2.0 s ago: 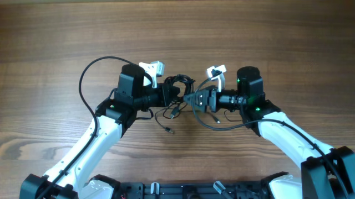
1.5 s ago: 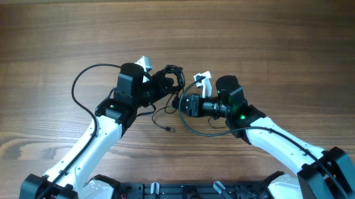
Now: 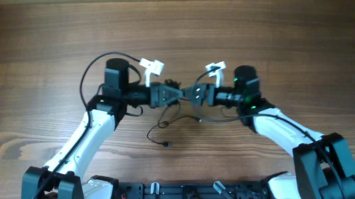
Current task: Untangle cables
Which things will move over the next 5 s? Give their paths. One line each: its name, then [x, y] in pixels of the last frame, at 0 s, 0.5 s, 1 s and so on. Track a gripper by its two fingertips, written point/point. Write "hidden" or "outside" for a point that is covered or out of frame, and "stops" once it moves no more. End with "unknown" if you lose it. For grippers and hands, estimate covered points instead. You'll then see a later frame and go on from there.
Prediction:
thick black USB cable: [172, 91] [164, 87] [177, 88] [179, 90] [165, 86] [165, 88] [162, 88] [163, 92] [166, 98] [167, 103] [170, 107]
thin black cable: [171, 113] [172, 112] [190, 112] [191, 112] [190, 106] [190, 108] [186, 108] [186, 109] [188, 114] [189, 119] [193, 123]
robot's left gripper: [181, 92]/[181, 92] [148, 99]/[155, 78] [151, 84]/[165, 80] [167, 90]/[167, 90] [167, 77]/[167, 77] [168, 80]/[168, 79] [165, 79]/[166, 79] [156, 85]/[156, 85] [173, 86]/[173, 86] [172, 99]/[172, 99] [113, 110]/[126, 89]
robot's right gripper: [183, 92]/[192, 91] [191, 93]/[200, 93] [191, 92]/[201, 93] [194, 98]/[207, 102] [215, 89]/[222, 112] [222, 84]/[223, 108] [227, 79]/[221, 104] [198, 94]/[211, 107] [175, 108]/[177, 105] [177, 109]/[177, 109] [187, 103]/[187, 103]

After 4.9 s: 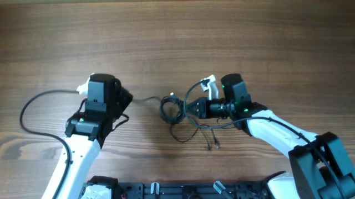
thick black USB cable: [168, 108] [179, 103] [180, 98] [163, 75] [174, 80] [156, 78] [181, 95] [163, 118] stops
thin black cable: [190, 123] [204, 123] [202, 120] [181, 98] [187, 102] [191, 84] [206, 114] [193, 130] stops
robot's left gripper: [122, 96]/[125, 91] [157, 110]/[170, 102] [182, 112]/[182, 112] [160, 79]/[160, 79] [173, 86]/[173, 86] [126, 78]/[126, 78] [171, 78]/[172, 78] [118, 135]/[138, 117] [156, 114]/[172, 106] [155, 117]/[161, 113] [157, 117]/[163, 114]
robot's right gripper: [186, 108]/[186, 108] [205, 75]/[212, 81] [207, 90]/[214, 99] [183, 99]/[189, 98] [180, 95]/[180, 95] [256, 75]/[256, 75] [200, 106]/[210, 96] [210, 97]/[231, 105] [192, 102]/[210, 101] stops

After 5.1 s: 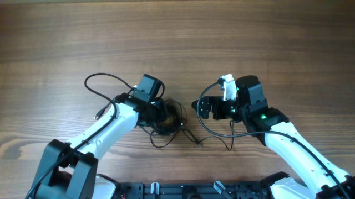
thick black USB cable: [161, 118] [161, 118] [165, 94] [168, 90] [170, 86] [172, 91] [172, 101] [172, 112] [171, 112] [168, 104] [166, 97]
thin black cable: [193, 130] [193, 130] [194, 108] [192, 100] [190, 93] [191, 91] [194, 93] [196, 94] [196, 94] [195, 91] [194, 88]
robot's left gripper: [157, 118]/[164, 115] [154, 121]/[161, 119] [161, 94]/[161, 94] [169, 95]/[169, 95] [164, 88]/[164, 88] [160, 97]/[167, 99] [164, 108]/[177, 102] [172, 115]/[178, 103] [175, 100]/[175, 100] [173, 80]/[173, 80] [174, 75]/[174, 75]
robot's right gripper: [193, 104]/[211, 103] [193, 105]/[212, 104] [187, 110]/[197, 108] [192, 100]/[197, 103] [171, 103]/[180, 103] [211, 94]/[223, 101] [200, 106]/[202, 98] [199, 103]/[203, 97] [201, 102]/[212, 104] [196, 104]/[208, 105] [174, 96]/[188, 90]

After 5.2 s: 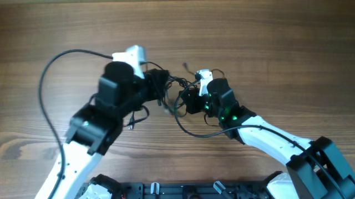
thick black USB cable: [165, 94] [197, 94] [203, 94] [186, 93] [176, 96] [176, 95] [160, 98] [146, 105] [188, 105] [203, 104] [204, 104]
thin black cable: [193, 87] [219, 91] [218, 87] [201, 85] [194, 89] [205, 94] [197, 104] [184, 115] [201, 121] [219, 127] [223, 128]
robot's left gripper: [166, 71]/[166, 71] [85, 72]/[85, 72] [158, 87]/[170, 84] [187, 93]/[187, 93] [175, 90]/[175, 90] [182, 88]/[182, 88] [116, 70]/[116, 70] [138, 71]/[149, 73] [192, 83]/[210, 95] [140, 90]/[164, 80] [176, 90]/[198, 81]
robot's right gripper: [181, 93]/[181, 93] [232, 97]/[233, 97] [212, 90]/[212, 90] [200, 96]/[201, 94] [214, 85]/[219, 84] [218, 92]/[218, 92] [279, 99]/[280, 100] [240, 89]/[249, 96] [232, 90]/[242, 96] [234, 93]/[246, 102] [242, 97]/[252, 98]

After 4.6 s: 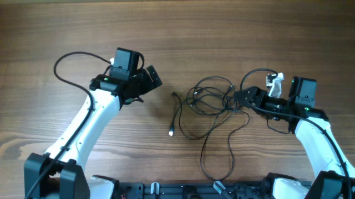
thick black USB cable: [204, 104] [204, 104] [204, 104] [201, 105] [202, 105] [204, 108] [205, 111] [204, 111] [204, 111] [199, 108] [192, 105]
thin black cable: [223, 128] [223, 128] [223, 128] [220, 128] [219, 128] [219, 132] [219, 135] [219, 135] [219, 135] [216, 133] [213, 131]
robot's left gripper: [134, 91]/[158, 79] [178, 90]/[201, 81] [179, 93]/[201, 83] [198, 96]/[215, 95] [205, 100]/[213, 102] [205, 98]/[205, 98] [197, 97]/[209, 98] [175, 85]/[195, 81] [153, 85]/[174, 73] [165, 94]/[189, 89] [166, 89]/[189, 88]
robot's right gripper: [235, 94]/[247, 102] [242, 97]/[252, 99] [230, 106]/[234, 106] [221, 107]/[221, 107] [219, 104]/[219, 104] [219, 103]/[225, 104] [232, 97]/[243, 102] [225, 103]/[242, 104] [190, 100]/[198, 102] [189, 101]/[189, 102] [191, 93]/[191, 93]

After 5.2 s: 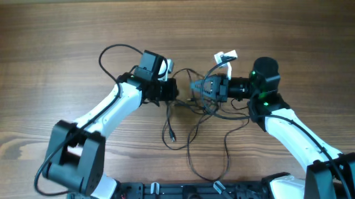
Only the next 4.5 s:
thick black USB cable: [190, 104] [161, 93] [148, 101] [197, 113] [187, 101] stops
thin black cable: [212, 130] [207, 109] [194, 109] [227, 113] [224, 112] stops
robot's left gripper: [176, 93]/[179, 93] [73, 91]/[73, 91] [146, 75]/[146, 75] [214, 96]/[214, 96] [117, 95]/[137, 79] [193, 73]/[206, 64] [195, 82]/[209, 76] [188, 78]/[203, 78] [188, 80]/[198, 80] [191, 83]/[191, 83]
robot's right gripper: [192, 85]/[192, 85] [300, 79]/[300, 79] [274, 82]/[278, 90] [268, 84]/[276, 95] [266, 88]/[276, 101] [265, 90]/[274, 105] [264, 90]/[274, 106] [264, 91]/[275, 107] [264, 92]/[275, 108] [263, 94]/[274, 111]

